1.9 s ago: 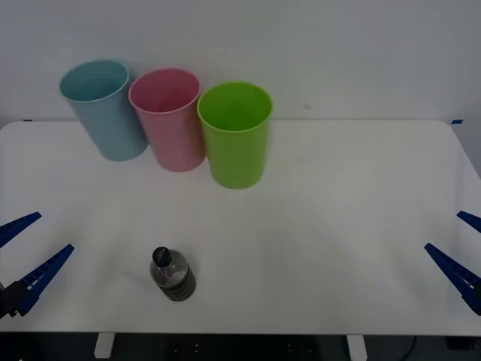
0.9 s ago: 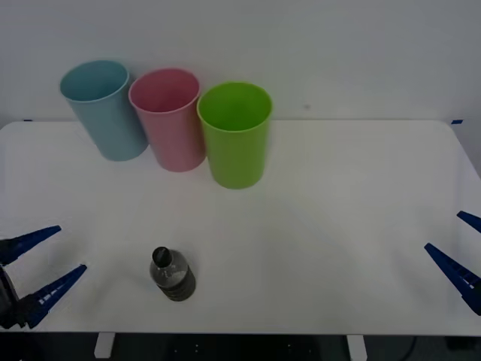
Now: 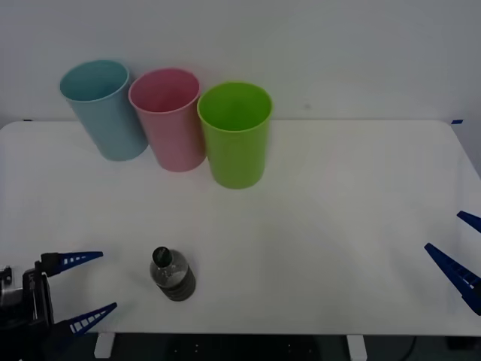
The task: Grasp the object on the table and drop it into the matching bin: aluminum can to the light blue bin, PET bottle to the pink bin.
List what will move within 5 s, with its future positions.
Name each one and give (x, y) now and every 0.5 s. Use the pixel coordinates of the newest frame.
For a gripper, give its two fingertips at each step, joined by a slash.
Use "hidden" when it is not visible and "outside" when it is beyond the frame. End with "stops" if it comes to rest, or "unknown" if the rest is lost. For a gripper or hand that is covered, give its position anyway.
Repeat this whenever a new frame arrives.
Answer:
plastic bottle with black cap: (173, 275) (173, 275) (173, 275) (173, 275) (172, 275) (171, 275) (160, 268) (137, 252) (113, 236) (90, 190) (67, 133)
robot's left gripper: (114, 300)/(100, 254) (142, 301)/(128, 256) (171, 298)/(155, 254) (188, 295)/(170, 251) (197, 291)/(178, 248) (192, 279)/(183, 257) (185, 269)/(180, 260) (169, 255)/(164, 247) (135, 232)/(128, 226) (91, 188)/(84, 184) (83, 122)/(76, 120)

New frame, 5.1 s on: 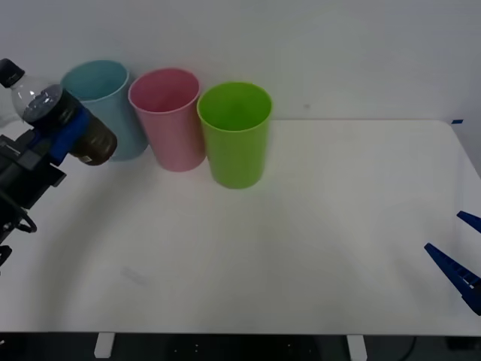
plastic bottle with black cap: (61, 117) (89, 83) (116, 48) (144, 37) (152, 33) (153, 32) (179, 117) (183, 129) stops
robot's left gripper: (80, 106)/(73, 104) (95, 62)/(86, 61) (130, 39)/(121, 38) (158, 30)/(149, 29) (164, 25)/(155, 24) (167, 25)/(149, 22) (177, 29)/(137, 25) (146, 51)/(107, 47) (103, 81)/(67, 74) (59, 124)/(26, 110) (37, 176)/(2, 155)

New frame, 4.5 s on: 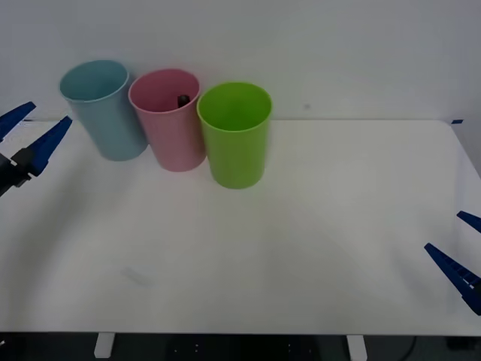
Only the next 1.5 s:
robot's left gripper: (62, 121)/(28, 107) (37, 172)/(3, 151) (26, 222)/outside (30, 247)/(1, 217)

